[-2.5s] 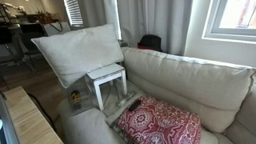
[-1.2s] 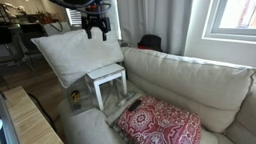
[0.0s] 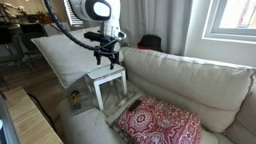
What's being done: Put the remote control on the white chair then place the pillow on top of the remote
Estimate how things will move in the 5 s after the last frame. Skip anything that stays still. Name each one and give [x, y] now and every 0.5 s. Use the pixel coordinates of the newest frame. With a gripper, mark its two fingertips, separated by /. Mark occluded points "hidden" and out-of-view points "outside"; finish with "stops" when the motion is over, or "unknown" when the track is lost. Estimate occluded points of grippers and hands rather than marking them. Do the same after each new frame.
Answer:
black remote control: [135, 105] [135, 105] [135, 105] [135, 105] [135, 105] [135, 105] [133, 99] [132, 93] [126, 84] [112, 69] [109, 68]
gripper: [111, 69]/[99, 65] [126, 86]/[115, 81] [132, 92]/[122, 86] [134, 95]/[124, 90] [137, 104]/[126, 98] [141, 106]/[131, 101] [142, 108]/[135, 105] [140, 103]/[136, 100] [131, 88]/[128, 85] [114, 71]/[111, 68] [111, 70]/[108, 67]

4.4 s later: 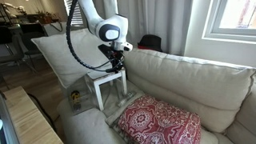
black remote control: [113, 69] [109, 68] [106, 67] [104, 68] [105, 70] stops
gripper: [117, 74]/[114, 71] [112, 71]/[109, 68] [107, 69]/[105, 66] [107, 71]/[105, 68] [108, 72]/[105, 67] [113, 66]/[108, 60] [111, 47]/[104, 42] [107, 43]/[100, 37] [97, 31]/[89, 24] [92, 32]/[82, 25] [88, 33]/[78, 28]

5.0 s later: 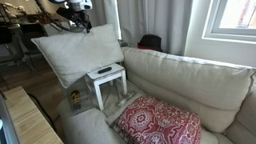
white pillow: [79, 54] [82, 54] [84, 54] [85, 54] [87, 56] [90, 57] [93, 59] [95, 61] [96, 64] [98, 70] [98, 70]
gripper: [88, 33]/[78, 28] [94, 38]/[86, 35] [95, 38]/[93, 37] [98, 41]/[97, 41] [103, 47]/[103, 47] [104, 51]/[104, 51] [108, 60]/[108, 60] [106, 64]/[106, 64] [109, 65]/[105, 61] [110, 53]/[103, 48] [105, 36]/[98, 29]

